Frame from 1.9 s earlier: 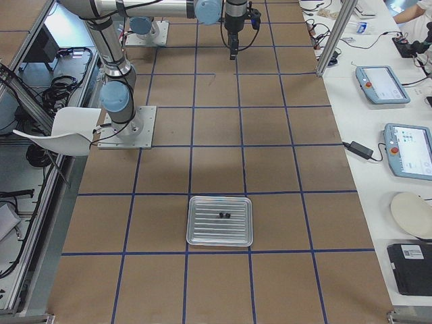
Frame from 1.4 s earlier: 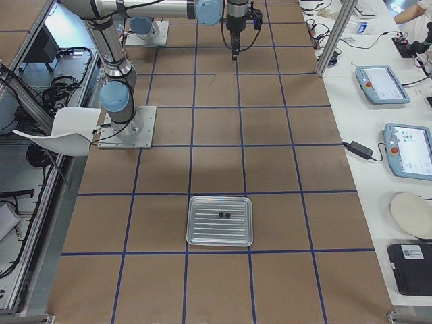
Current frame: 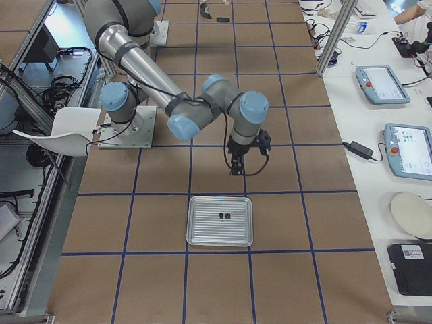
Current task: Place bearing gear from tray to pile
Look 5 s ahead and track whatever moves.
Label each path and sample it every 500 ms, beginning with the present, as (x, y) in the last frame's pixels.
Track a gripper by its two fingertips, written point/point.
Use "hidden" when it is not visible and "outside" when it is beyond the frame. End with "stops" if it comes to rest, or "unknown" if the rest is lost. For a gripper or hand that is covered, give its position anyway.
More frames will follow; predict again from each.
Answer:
small black bearing gear: (221, 215) hidden hidden hidden hidden hidden hidden hidden (243, 161) (236, 132) (226, 86)
robot's right gripper: (231, 155)/(233, 175) (227, 198)/(230, 219) (224, 203)/(227, 221) (223, 208)/(226, 222) (223, 210)/(225, 221) (222, 211)/(224, 220) (220, 214)/(221, 220) (219, 213)/(220, 218) (237, 168)/(237, 172) (241, 104)/(240, 108) (229, 64)/(228, 67)

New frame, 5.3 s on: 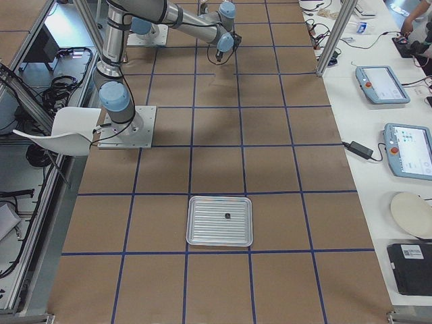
small black bearing gear: (227, 216) (227, 216) (227, 216) (227, 216) (227, 216) hidden hidden hidden hidden (229, 217) (232, 192)
robot's left gripper: outside outside outside (227, 5)/(226, 13) (223, 29)/(221, 38) (225, 41)/(222, 50) (225, 46)/(223, 54) (225, 49)/(222, 57) (224, 51)/(221, 59) (223, 53)/(221, 60) (222, 56)/(221, 59)
robot's right gripper: (220, 58)/(219, 61) (223, 54)/(220, 62) (239, 65)/(239, 78) (243, 101)/(245, 116) (237, 146)/(236, 165) (230, 189)/(228, 209) (229, 205)/(229, 224) (228, 210)/(229, 223) (228, 213)/(228, 220) (227, 214)/(228, 219) (229, 197)/(229, 203)

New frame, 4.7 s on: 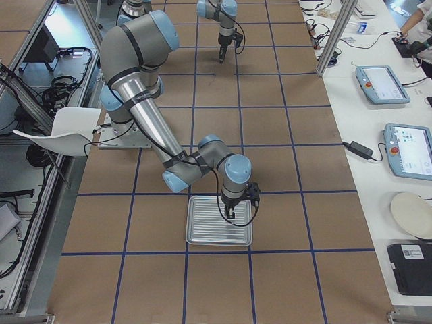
small black bearing gear: (221, 61) (228, 49) (235, 36) hidden hidden hidden hidden hidden hidden hidden hidden
small black bearing gear: (229, 217) (235, 170) (240, 124) (234, 100) (223, 82) (213, 64) stops
robot's left gripper: (222, 55)/(221, 60) (224, 54)/(223, 57) (235, 33)/(235, 36) (238, 3)/(238, 5) outside (221, 2)/(221, 3) (220, 5)/(220, 7) (220, 6)/(220, 8) (221, 1)/(222, 7) (232, 0)/(233, 8) (235, 16)/(234, 25)
robot's right gripper: (227, 211)/(228, 217) (236, 173)/(237, 178) (242, 116)/(242, 121) (228, 82)/(228, 85) (217, 62)/(216, 65) (213, 62)/(212, 65) (220, 57)/(219, 67) (232, 59)/(232, 72) (234, 38)/(235, 52) (240, 36)/(240, 49) (239, 35)/(240, 49)

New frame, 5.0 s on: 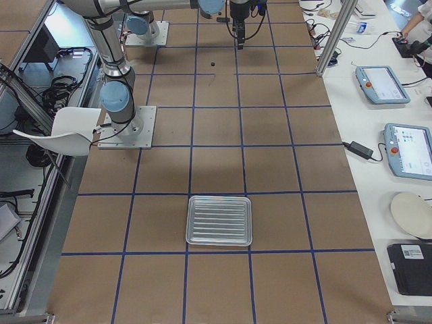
robot's left gripper: (235, 16)/(234, 26) (231, 34)/(229, 43) (224, 47)/(222, 56) (220, 53)/(218, 62) (217, 55)/(215, 63) (216, 56)/(214, 63) (215, 59)/(214, 61) (216, 58)/(215, 59) (224, 46)/(224, 48) (238, 19)/(238, 20) outside/(234, 1)

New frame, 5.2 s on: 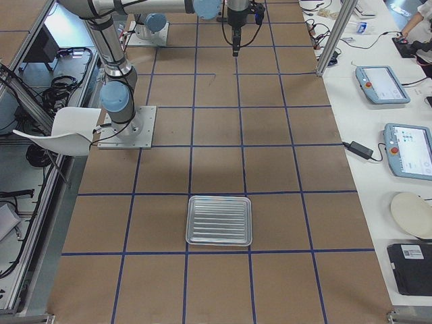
robot's left gripper: outside outside (225, 1)/(225, 2) (222, 3)/(222, 4) (222, 2)/(222, 5) outside outside outside outside outside outside

